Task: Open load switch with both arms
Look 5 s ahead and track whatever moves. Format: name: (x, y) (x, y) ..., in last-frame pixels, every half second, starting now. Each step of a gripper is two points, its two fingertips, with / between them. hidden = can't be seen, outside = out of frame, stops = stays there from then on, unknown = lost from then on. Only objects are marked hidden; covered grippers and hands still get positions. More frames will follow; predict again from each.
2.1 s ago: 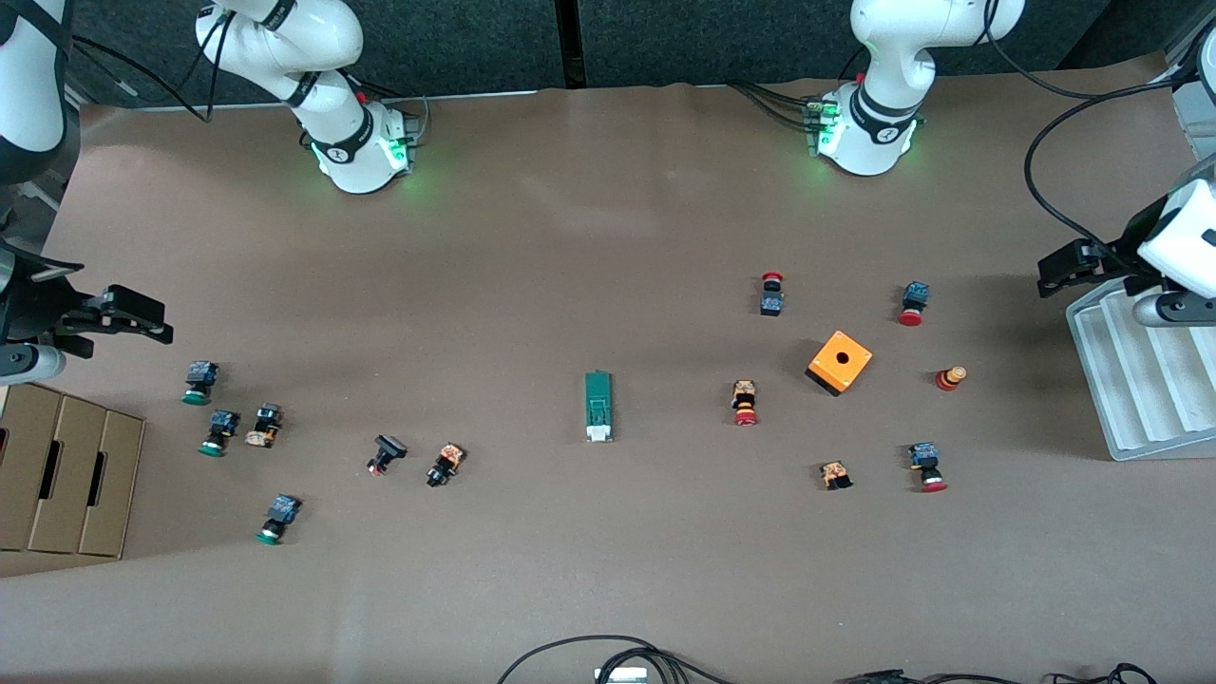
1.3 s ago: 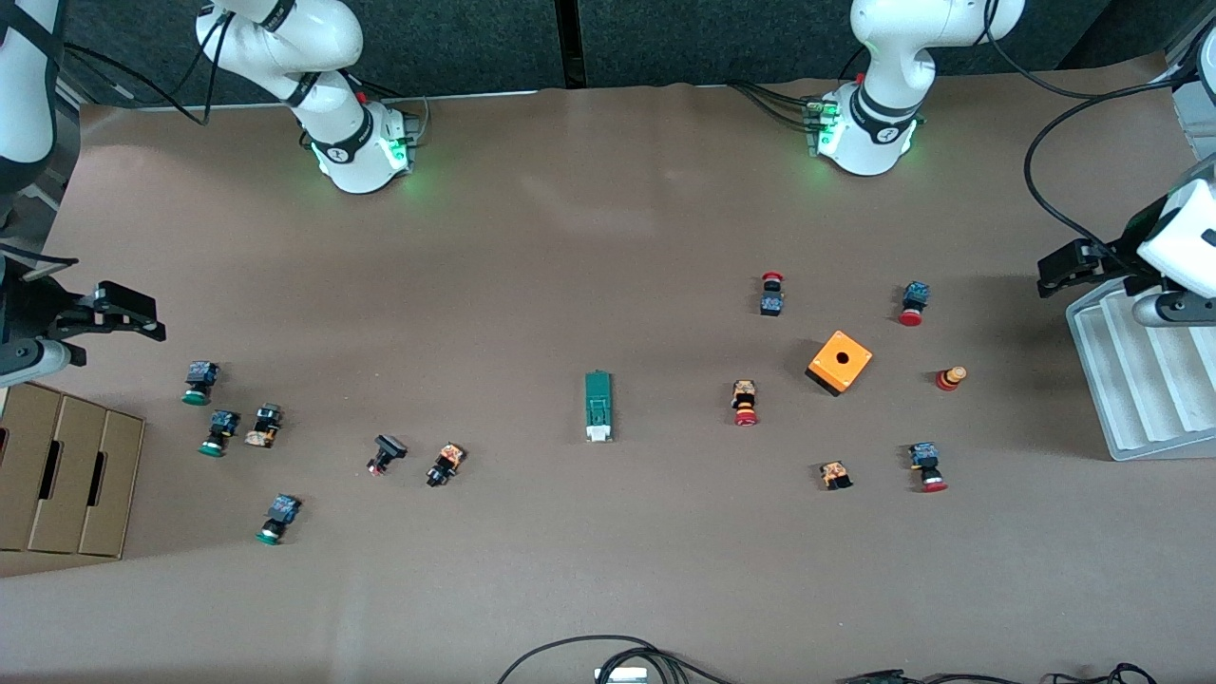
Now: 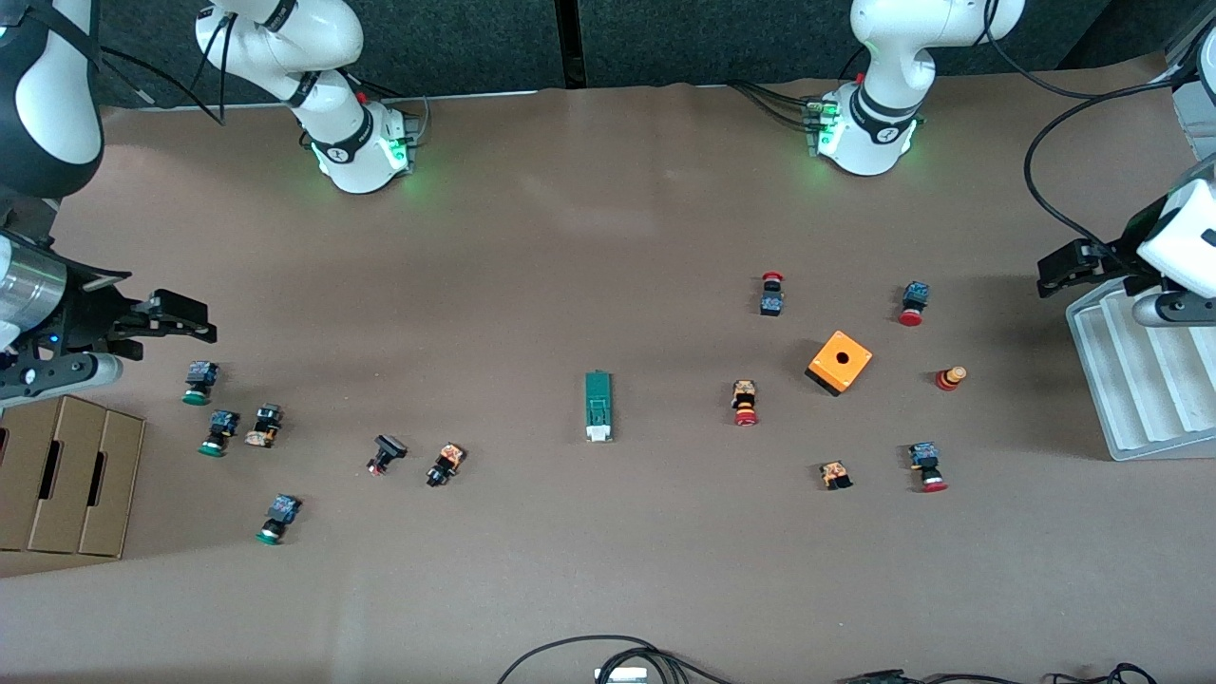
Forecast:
robot's left gripper: (1043, 293)/(1123, 291) (1043, 293)/(1123, 291) (1043, 293)/(1123, 291) (1043, 293)/(1123, 291) (1042, 289)/(1121, 287) (1040, 285)/(1119, 283) (1039, 285)/(1118, 283) (966, 308)/(1042, 305) (860, 340)/(928, 328) (773, 361)/(839, 346) (666, 373)/(728, 359)
robot's right gripper: (144, 353)/(212, 338) (131, 353)/(199, 339) (132, 353)/(199, 339) (145, 353)/(213, 337) (176, 356)/(244, 336) (224, 363)/(290, 341) (277, 394)/(338, 369) (295, 402)/(354, 377) (297, 404)/(356, 380) (289, 406)/(349, 383) (269, 410)/(330, 389)

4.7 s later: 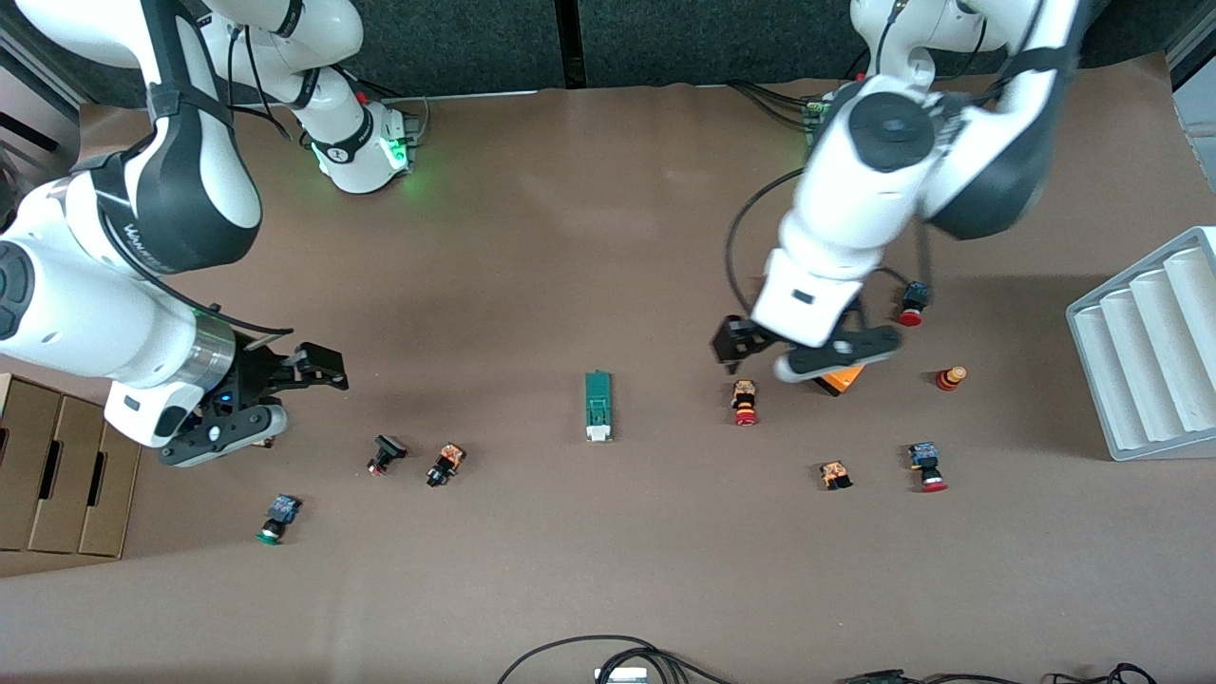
robot's left gripper: (730, 370)/(794, 354) (638, 374)/(699, 360) (583, 358)/(635, 341) (565, 350)/(614, 340) (571, 355)/(619, 346) (577, 360)/(623, 350) (576, 367)/(622, 359) (576, 370)/(622, 363) (576, 373)/(621, 367) stops
robot's right gripper: (281, 408)/(342, 385) (269, 410)/(330, 389) (269, 410)/(330, 389) (269, 410)/(330, 389) (269, 410)/(330, 389) (269, 410)/(330, 389) (268, 410)/(329, 388) (276, 409)/(337, 386) (335, 423)/(394, 396) (382, 430)/(435, 395) (438, 451)/(479, 404)

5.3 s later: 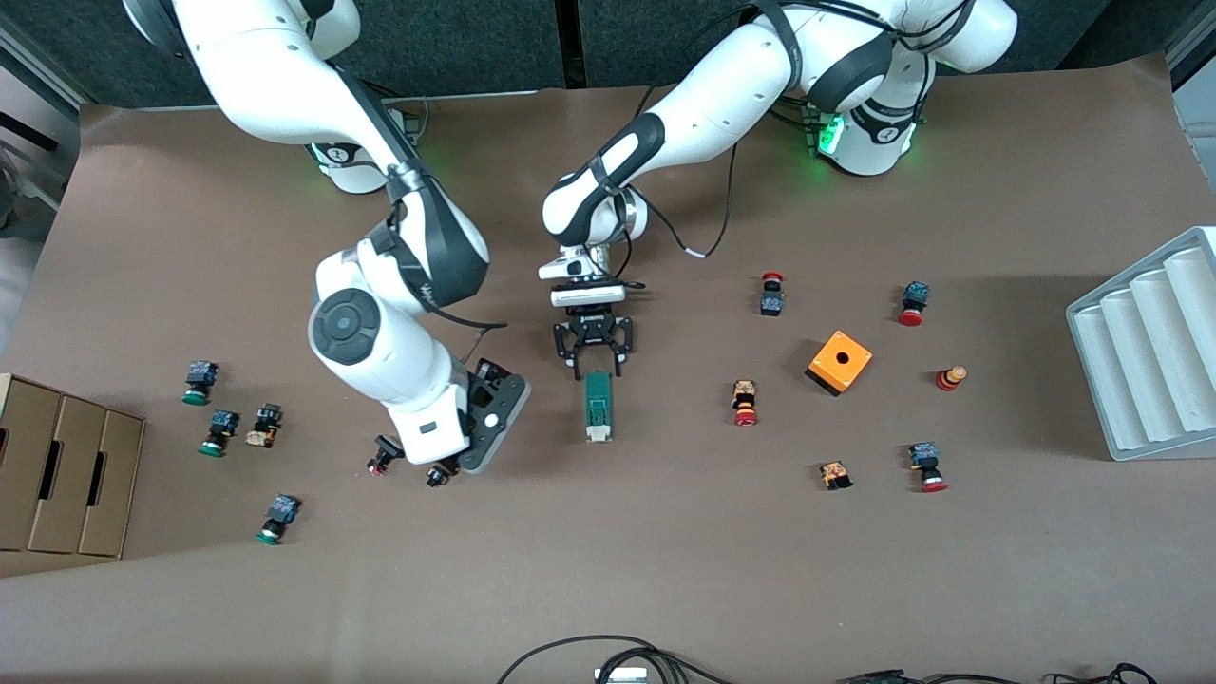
robot's right gripper: (475, 457)/(506, 405) (528, 449)/(549, 396) (548, 468)/(564, 416) (575, 460)/(587, 409) (579, 457)/(590, 407) (581, 457)/(591, 408) (590, 458)/(599, 411) (594, 457)/(602, 417) stops

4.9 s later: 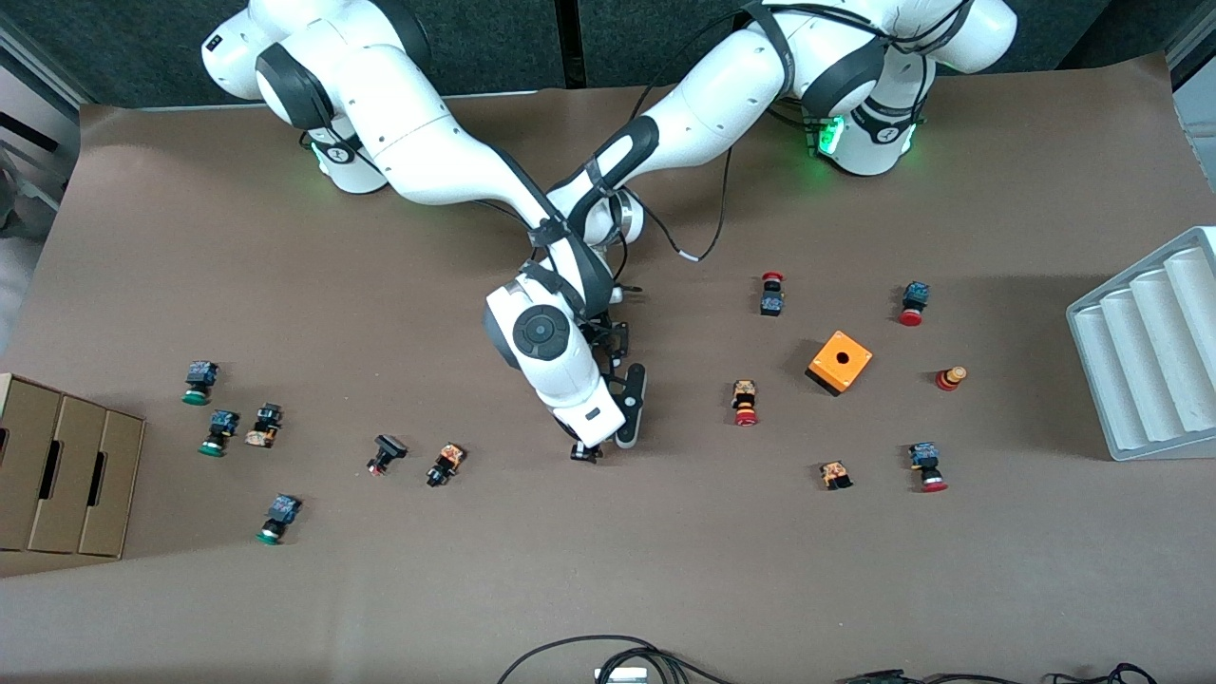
robot's right gripper: (597, 454)/(603, 424) (599, 448)/(603, 424) (598, 447)/(603, 424) (597, 445)/(602, 423) (597, 444)/(601, 423) (597, 443)/(601, 422) (597, 443)/(601, 422) (597, 442)/(601, 421) (597, 440)/(601, 420) (597, 433)/(600, 412) (598, 420)/(601, 400)

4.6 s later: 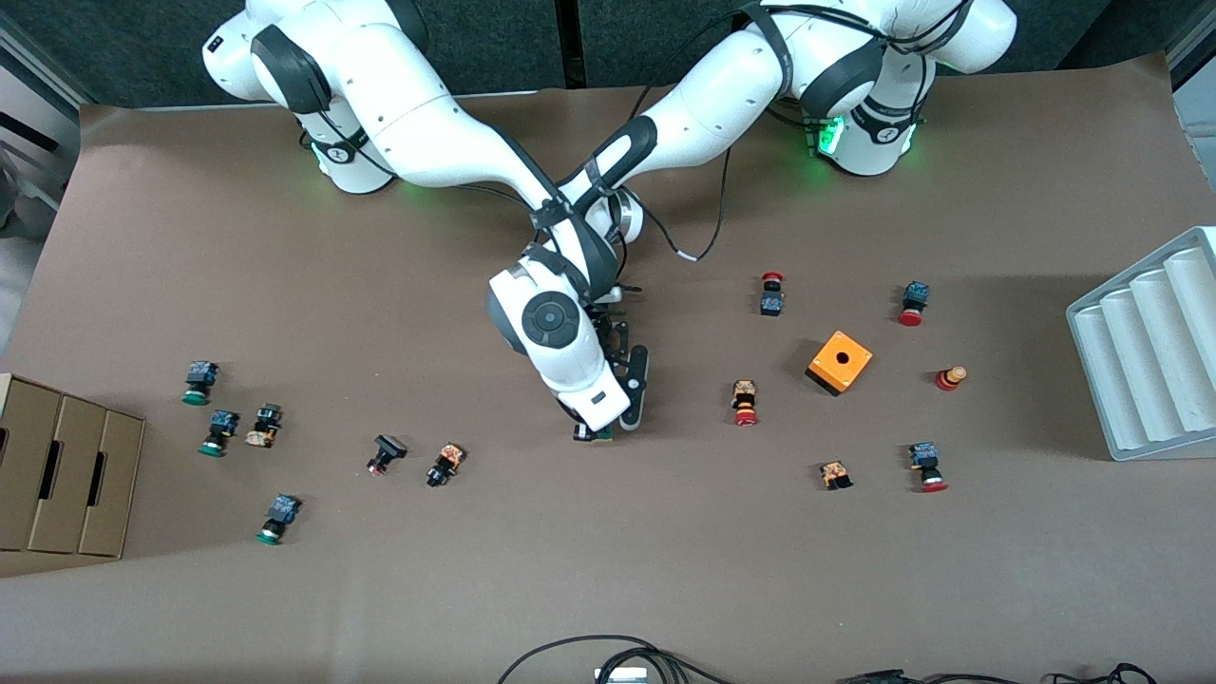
robot's right gripper: (596, 427)/(600, 407) (598, 420)/(601, 400) (599, 418)/(602, 397) (598, 416)/(602, 395) (595, 413)/(599, 392) (595, 411)/(598, 390) (595, 408)/(598, 387) (595, 406)/(600, 385) stops

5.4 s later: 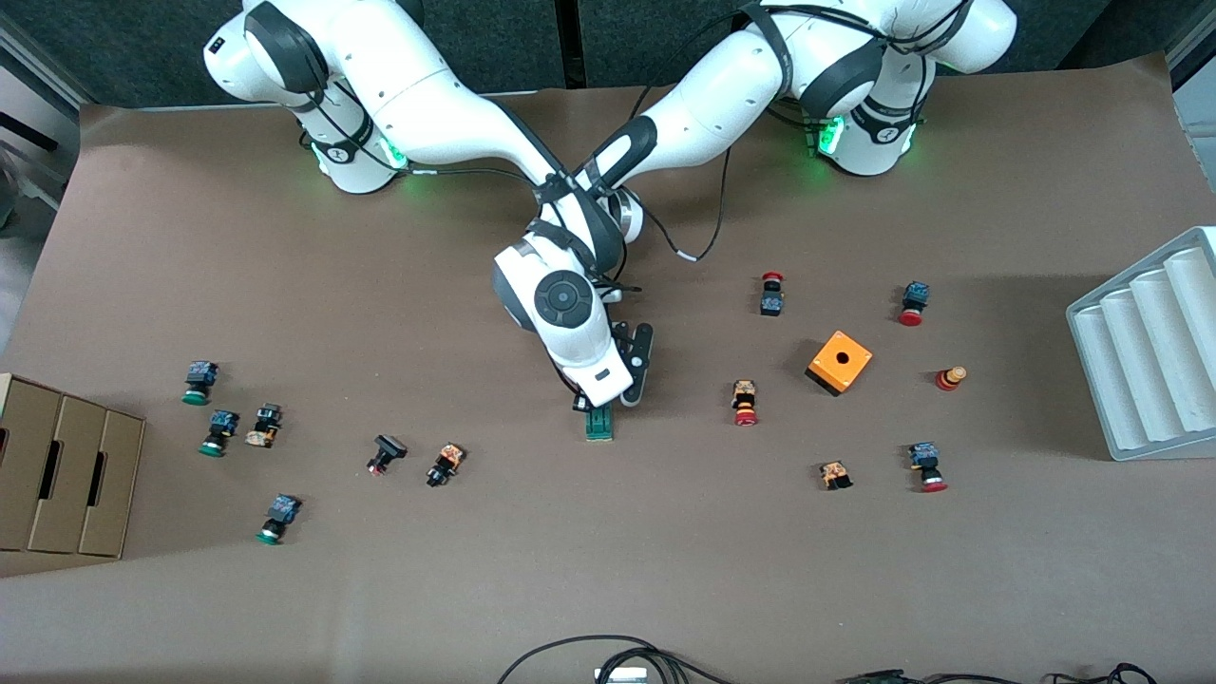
robot's left gripper: (576, 386)/(612, 383) (576, 386)/(612, 383) (576, 386)/(612, 383) (576, 386)/(612, 383) (576, 386)/(612, 383) (573, 385)/(615, 381) (572, 378)/(619, 370) (578, 364)/(626, 354) (585, 344)/(633, 344) (622, 325)/(670, 340) (690, 314)/(749, 338)
robot's right gripper: (594, 397)/(599, 377) (593, 396)/(598, 375) (593, 395)/(597, 374) (595, 393)/(600, 372) (582, 392)/(594, 342) (514, 384)/(540, 330) (424, 393)/(467, 342) (313, 391)/(366, 347) (178, 383)/(237, 352) (110, 371)/(186, 348) (108, 365)/(183, 344)

